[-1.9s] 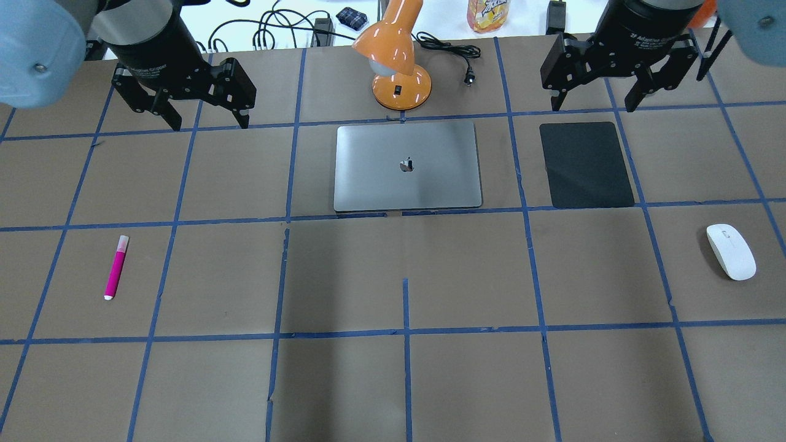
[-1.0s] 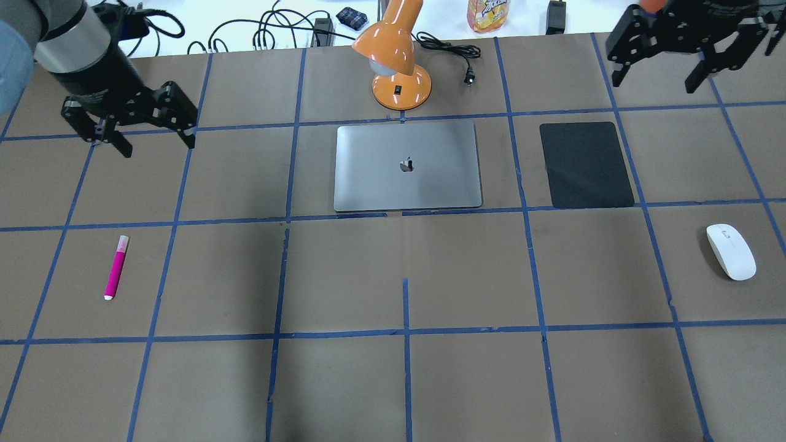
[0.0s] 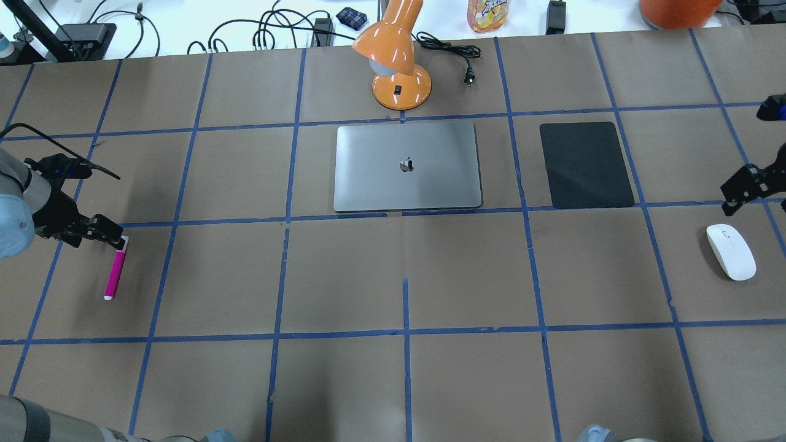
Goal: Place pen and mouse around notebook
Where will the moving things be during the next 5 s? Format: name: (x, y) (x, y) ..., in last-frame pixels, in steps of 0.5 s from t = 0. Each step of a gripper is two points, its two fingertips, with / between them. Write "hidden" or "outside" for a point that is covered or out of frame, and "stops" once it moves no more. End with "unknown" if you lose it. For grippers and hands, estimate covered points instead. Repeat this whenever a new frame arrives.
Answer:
pink marker pen: (115, 268) (115, 268) (115, 267) (115, 259) (149, 258) (240, 262) (330, 264) (394, 256) (412, 259) (408, 264) (401, 271)
white computer mouse: (731, 250) (731, 250) (731, 250) (731, 250) (735, 248) (726, 213) (660, 164) (585, 152) (590, 153) stops
robot's left gripper: (81, 243)/(122, 245) (96, 256)/(133, 255) (109, 262)/(130, 260) (110, 260)/(118, 259) (141, 251)/(150, 250) (232, 260)/(239, 255) (320, 269)/(324, 261) (385, 261)/(387, 253) (405, 263)/(406, 255) (402, 272)/(403, 265) (394, 278)/(395, 269)
robot's right gripper: (726, 209)/(782, 207) (722, 242)/(766, 231) (714, 252)/(754, 241) (713, 255)/(747, 247) (718, 254)/(746, 248) (725, 221)/(755, 216) (644, 160)/(674, 158) (567, 153)/(595, 154) (572, 153)/(600, 153) (582, 156)/(609, 157) (580, 156)/(607, 156)

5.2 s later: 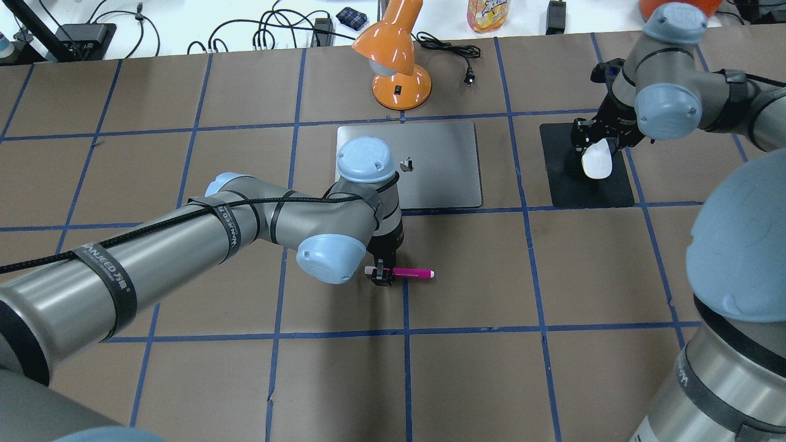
robot's left gripper: (388, 278)/(390, 267) (374, 274)/(387, 235) (327, 247)/(352, 208) (248, 217)/(293, 184) (203, 201)/(262, 181) (179, 182)/(241, 178) (163, 156)/(225, 164) (165, 151)/(228, 154) stops
robot's right gripper: (580, 156)/(607, 156) (575, 149)/(615, 149) (584, 120)/(632, 119) (595, 96)/(656, 94) (592, 105)/(657, 100) (587, 104)/(654, 104) (570, 97)/(637, 103) stops

